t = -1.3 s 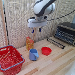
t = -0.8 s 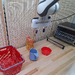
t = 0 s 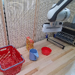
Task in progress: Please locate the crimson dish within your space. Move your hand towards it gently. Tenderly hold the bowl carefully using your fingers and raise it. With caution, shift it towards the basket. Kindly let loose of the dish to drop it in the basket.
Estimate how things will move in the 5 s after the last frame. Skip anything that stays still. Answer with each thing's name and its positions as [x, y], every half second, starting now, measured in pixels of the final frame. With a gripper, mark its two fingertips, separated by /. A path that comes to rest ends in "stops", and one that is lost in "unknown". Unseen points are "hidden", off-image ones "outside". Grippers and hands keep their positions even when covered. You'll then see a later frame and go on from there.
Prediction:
red bowl: [46, 51] [46, 51] [46, 51] [47, 51] [47, 51] [47, 49] [47, 39] [45, 30] [40, 24] [31, 27] [22, 31]
gripper: [54, 36]/[47, 37] [55, 41]/[49, 42] [55, 47]/[49, 48] [54, 51]/[49, 52] [52, 52]/[50, 52] [52, 48]/[52, 48] [52, 39]/[52, 39] [50, 30]/[50, 30] [45, 25]/[45, 25] [37, 26]/[37, 26] [28, 31]/[28, 31]

